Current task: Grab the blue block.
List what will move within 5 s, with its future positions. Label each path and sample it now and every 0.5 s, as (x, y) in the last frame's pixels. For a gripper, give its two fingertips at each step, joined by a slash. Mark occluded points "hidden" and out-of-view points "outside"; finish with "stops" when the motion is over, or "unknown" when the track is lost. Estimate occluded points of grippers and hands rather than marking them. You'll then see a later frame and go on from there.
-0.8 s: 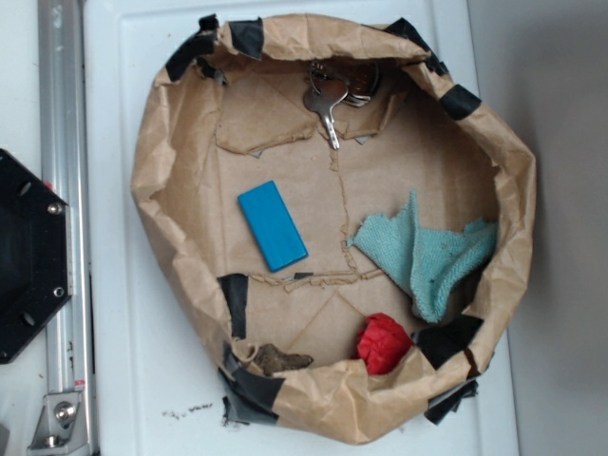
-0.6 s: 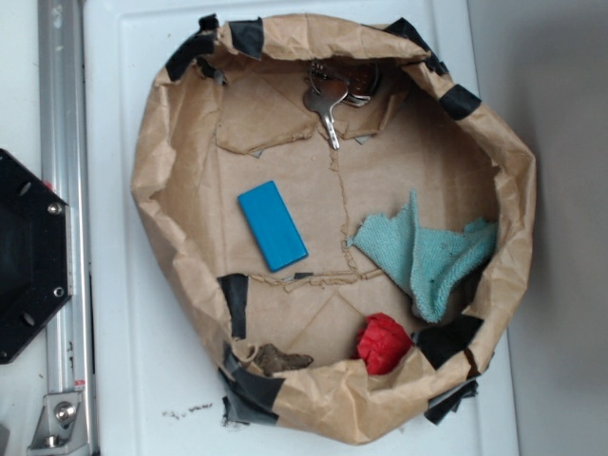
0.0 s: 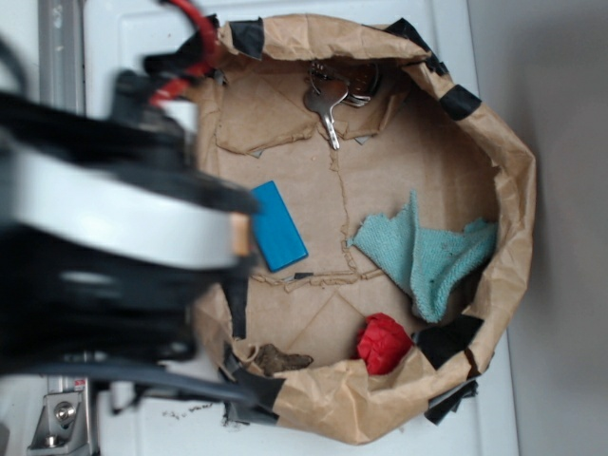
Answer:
black robot gripper: (133, 318)/(185, 142) (257, 271)/(341, 155) (251, 271)/(333, 168) (238, 265)/(323, 176) (237, 259)/(324, 184) (249, 265)/(334, 197) (223, 275)/(319, 209) (224, 275)/(325, 217) (237, 262)/(335, 207) (239, 253)/(334, 198) (236, 251)/(329, 194)

